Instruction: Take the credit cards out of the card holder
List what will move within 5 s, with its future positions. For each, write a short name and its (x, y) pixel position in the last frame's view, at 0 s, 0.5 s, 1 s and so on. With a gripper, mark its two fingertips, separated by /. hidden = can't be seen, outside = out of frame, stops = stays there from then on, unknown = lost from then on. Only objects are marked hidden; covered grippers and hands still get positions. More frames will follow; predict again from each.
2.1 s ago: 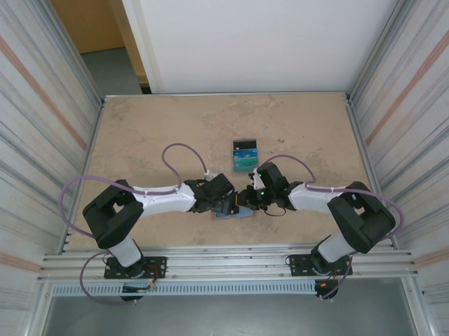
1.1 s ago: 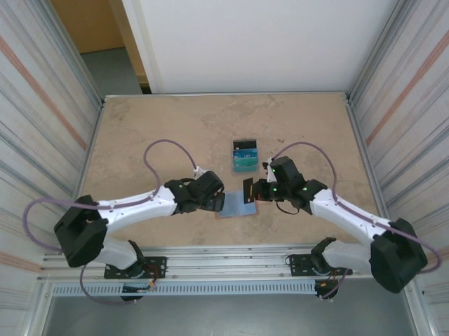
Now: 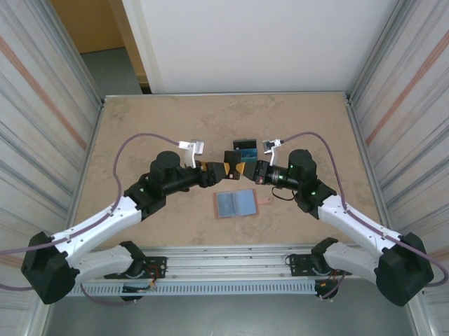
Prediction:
black credit card: (232, 165) (230, 163) (222, 148) (235, 136) (244, 139) (244, 141) stops
robot's left gripper: (218, 164)/(228, 165) (228, 163)/(229, 163) (218, 149)/(218, 149) (233, 136)/(233, 136) (242, 138)/(242, 138) (241, 140)/(241, 141) (242, 142)/(242, 142) (246, 147)/(246, 148) (245, 142)/(246, 147) (246, 132)/(247, 139) (240, 116)/(245, 124)
robot's right gripper: (239, 163)/(239, 163) (236, 162)/(236, 162) (239, 164)/(247, 166) (256, 169)/(278, 175) (267, 170)/(291, 177) (273, 169)/(297, 177) (273, 169)/(297, 177) (270, 170)/(295, 178) (267, 170)/(291, 177) stops

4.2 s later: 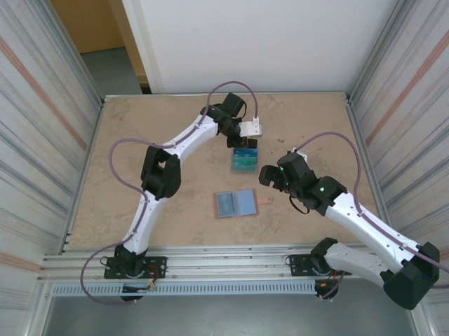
robot's left gripper: (246, 137)/(246, 143) (245, 131)/(246, 140) (238, 114)/(244, 121) (235, 118)/(241, 125) (234, 123)/(240, 130) (232, 121)/(239, 127) (193, 118)/(218, 128) (156, 177)/(182, 175) (154, 189)/(179, 185) stops
robot's right gripper: (266, 170)/(291, 177) (266, 169)/(291, 177) (265, 169)/(289, 177) (264, 170)/(288, 177) (263, 170)/(288, 177) (261, 172)/(286, 178) (246, 185)/(264, 184) (219, 203)/(227, 200) (217, 207)/(228, 204) stops

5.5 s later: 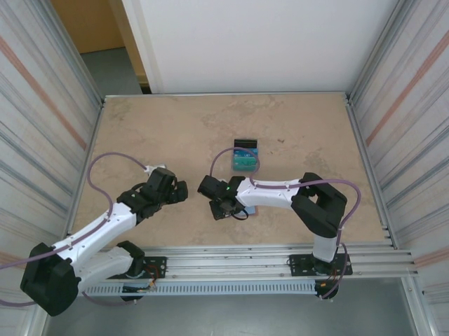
blue credit card: hidden hidden hidden (227, 206) (231, 203) (233, 200) (233, 200) (235, 200) (237, 202) stops
pink card holder with blue sleeves: (235, 204) (234, 205) (234, 206) (237, 203) (240, 200) (242, 197) (242, 196) (245, 197) (246, 201) (246, 206) (246, 206)
robot's left gripper: (156, 191)/(181, 187) (156, 191)/(180, 187) (161, 191)/(186, 189) (169, 190)/(194, 189) (187, 194)/(212, 196) (203, 194)/(227, 198) (213, 183)/(238, 187) (226, 183)/(249, 189) (235, 188)/(256, 200) (227, 180)/(251, 191) (197, 199)/(222, 204)
robot's right gripper: (217, 210)/(227, 207) (220, 208)/(224, 207) (225, 206)/(226, 206) (233, 204)/(239, 202) (242, 195)/(250, 194) (254, 191)/(262, 190) (260, 181)/(268, 181) (270, 178)/(280, 179) (270, 183)/(279, 185) (264, 190)/(271, 191) (244, 202)/(249, 203)

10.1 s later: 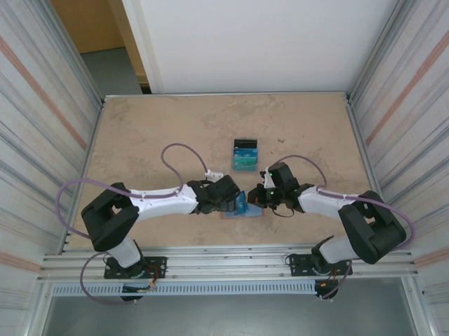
blue credit card: (240, 203) (240, 203) (239, 204) (241, 195) (244, 187) (241, 183) (236, 188) (231, 188) (227, 179) stops
robot's left gripper: (205, 198)/(229, 200) (206, 200)/(230, 203) (206, 201)/(230, 203) (205, 201)/(229, 204) (204, 183)/(228, 189) (213, 165)/(229, 181) (228, 176)/(232, 188) (230, 188)/(230, 188) (219, 179)/(219, 179) (222, 175)/(222, 175) (212, 165)/(221, 176)
robot's right gripper: (247, 197)/(247, 197) (244, 197)/(247, 198) (241, 199)/(242, 200) (253, 191)/(254, 191) (256, 180)/(256, 180) (246, 179)/(247, 179) (236, 187)/(236, 187) (237, 186)/(242, 178) (242, 179)/(250, 171) (231, 175)/(233, 171) (232, 178)/(232, 177)

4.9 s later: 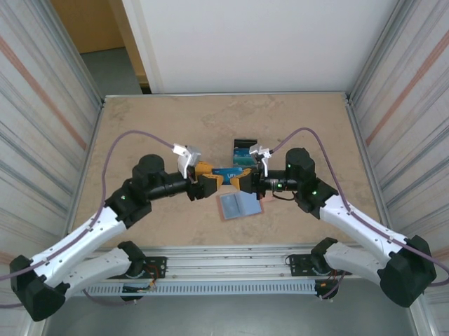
blue credit card: (227, 176) (230, 181) (234, 176) (239, 162) (245, 149) (245, 149) (246, 150) stops
robot's left gripper: (213, 168)/(222, 178) (221, 170)/(226, 182) (231, 180)/(231, 182) (230, 159)/(230, 159) (241, 147)/(241, 147) (246, 143)/(246, 144) (246, 148)/(246, 148) (247, 149)/(247, 149) (245, 146)/(246, 149) (243, 144)/(244, 148) (216, 144)/(228, 162)
robot's right gripper: (231, 177)/(231, 176) (233, 183)/(234, 183) (235, 183)/(236, 183) (246, 176)/(258, 167) (264, 165)/(287, 164) (274, 161)/(299, 165) (277, 161)/(301, 166) (276, 161)/(301, 166) (275, 162)/(299, 166) (272, 164)/(295, 167) (261, 177)/(281, 176)

